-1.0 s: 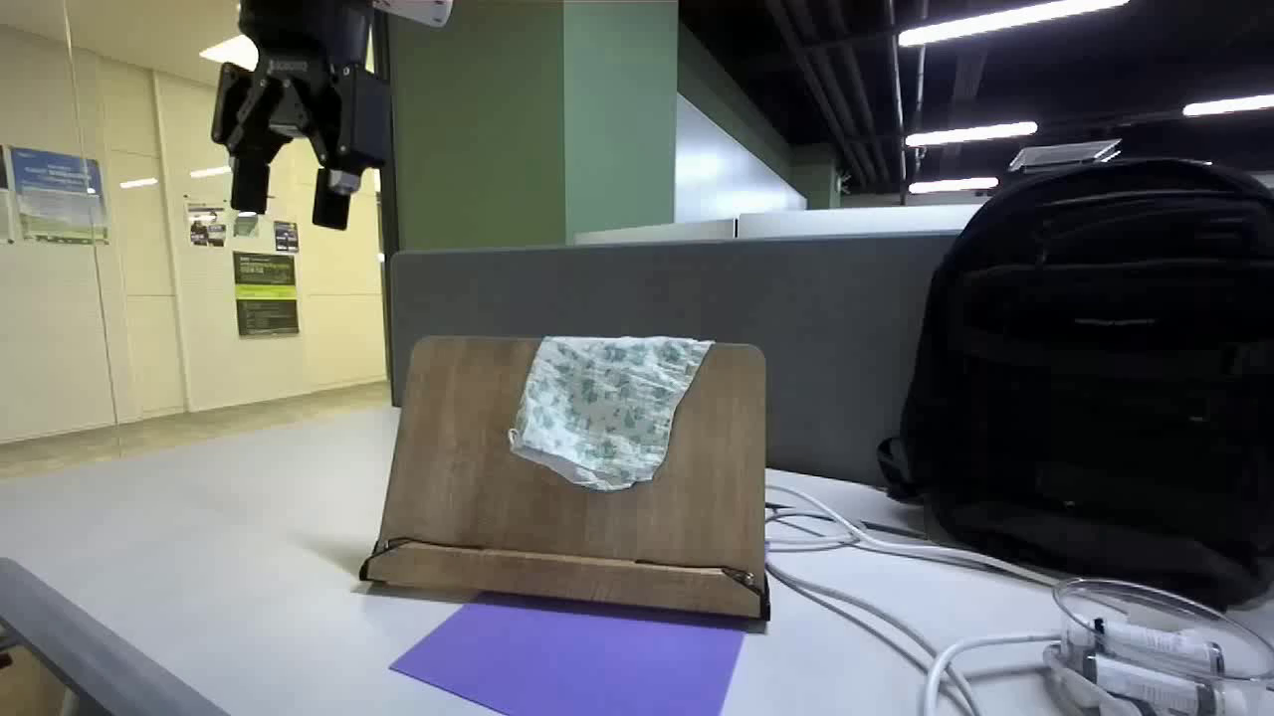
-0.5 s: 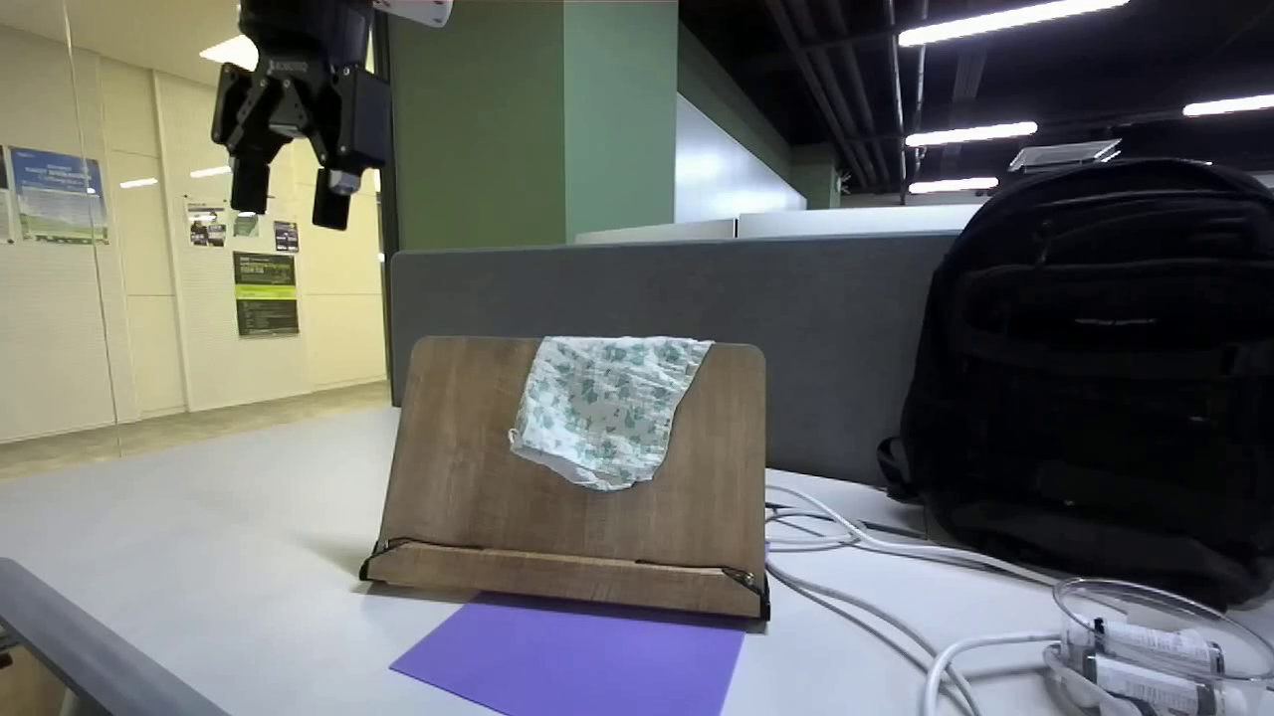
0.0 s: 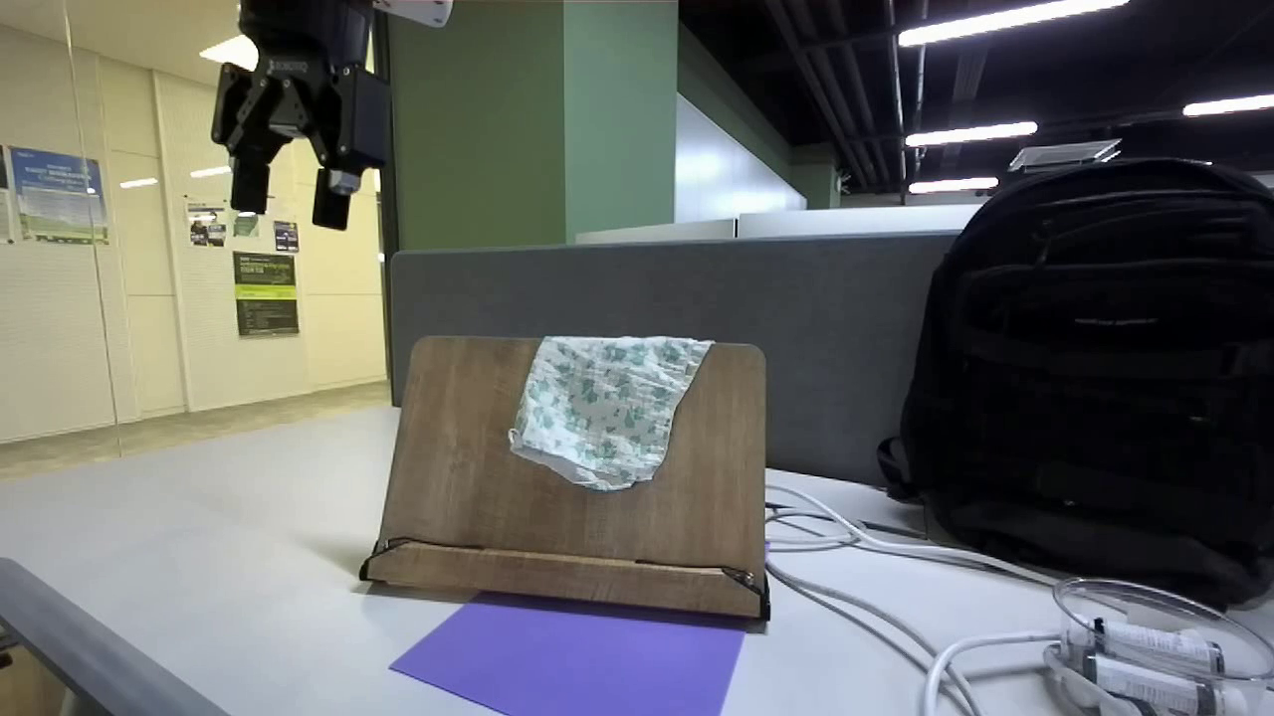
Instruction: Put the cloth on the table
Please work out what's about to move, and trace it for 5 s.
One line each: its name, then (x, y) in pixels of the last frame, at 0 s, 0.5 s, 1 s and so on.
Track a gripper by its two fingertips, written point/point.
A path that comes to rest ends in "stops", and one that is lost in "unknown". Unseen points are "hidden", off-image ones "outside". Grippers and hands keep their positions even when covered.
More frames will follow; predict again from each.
white cloth with green floral print: (605, 404) (605, 404) (605, 404) (605, 404) (605, 404) (605, 404) (606, 404) (607, 405) (597, 392) (565, 347) (546, 355)
gripper: (330, 226)/(252, 212) (383, 251)/(308, 238) (493, 319)/(416, 312) (584, 309)/(508, 313) (586, 325)/(507, 329) (594, 364)/(512, 371) (588, 406)/(528, 410) (562, 414)/(545, 415) (543, 404)/(541, 404) (512, 307)/(511, 307) (496, 252)/(494, 252)

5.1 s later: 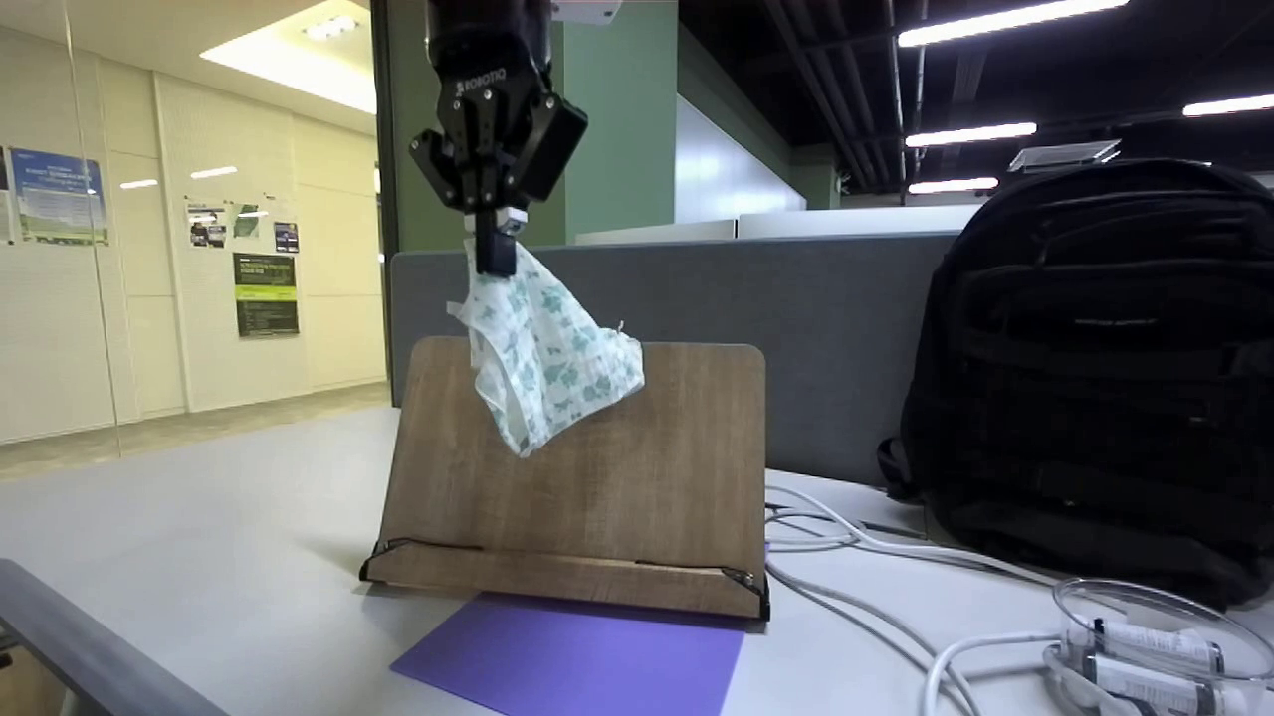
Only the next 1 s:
white cloth with green floral print: (541, 358) (531, 579) (577, 617)
gripper: (500, 271)/(499, 271) (546, 363)/(544, 363) (575, 403)/(560, 401)

